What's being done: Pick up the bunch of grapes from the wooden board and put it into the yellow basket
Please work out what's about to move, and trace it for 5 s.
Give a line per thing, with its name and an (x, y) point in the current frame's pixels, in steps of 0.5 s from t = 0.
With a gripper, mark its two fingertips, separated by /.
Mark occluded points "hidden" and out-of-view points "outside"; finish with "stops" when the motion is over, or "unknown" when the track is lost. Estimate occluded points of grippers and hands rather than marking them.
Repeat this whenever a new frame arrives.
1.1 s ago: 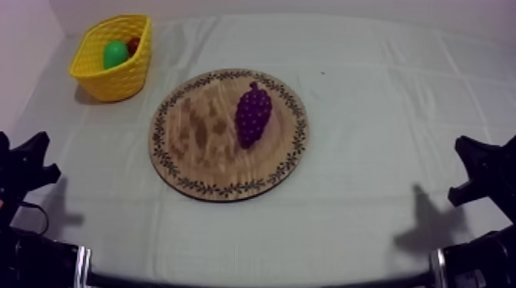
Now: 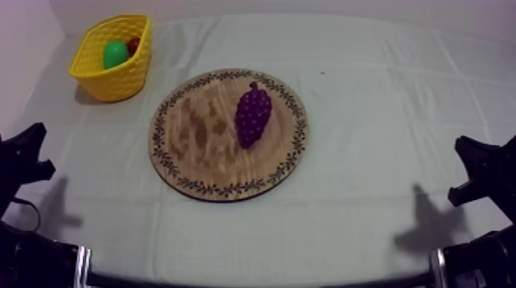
purple bunch of grapes: (253, 116) (253, 116) (253, 116) (253, 116) (253, 116) (253, 116) (253, 116) (253, 116) (253, 116) (223, 105) (193, 94)
robot's left gripper: (46, 130)/(47, 130) (25, 77)/(25, 77) outside outside outside (215, 37)/(215, 37) (193, 56)/(241, 66) (195, 80)/(251, 92) (216, 96)/(269, 107) (229, 109)/(275, 121) (233, 105)/(266, 114)

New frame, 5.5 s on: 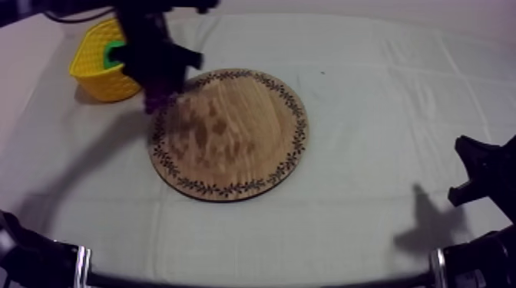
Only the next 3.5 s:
purple bunch of grapes: (163, 83) (117, 38) (106, 39) (115, 65) stops
robot's left gripper: (154, 85)/(186, 93) (95, 30)/(124, 29) (106, 40)/(133, 36) (92, 28)/(120, 20) outside (7, 45)/(7, 45) (35, 127)/(35, 127) (39, 134)/(39, 134)

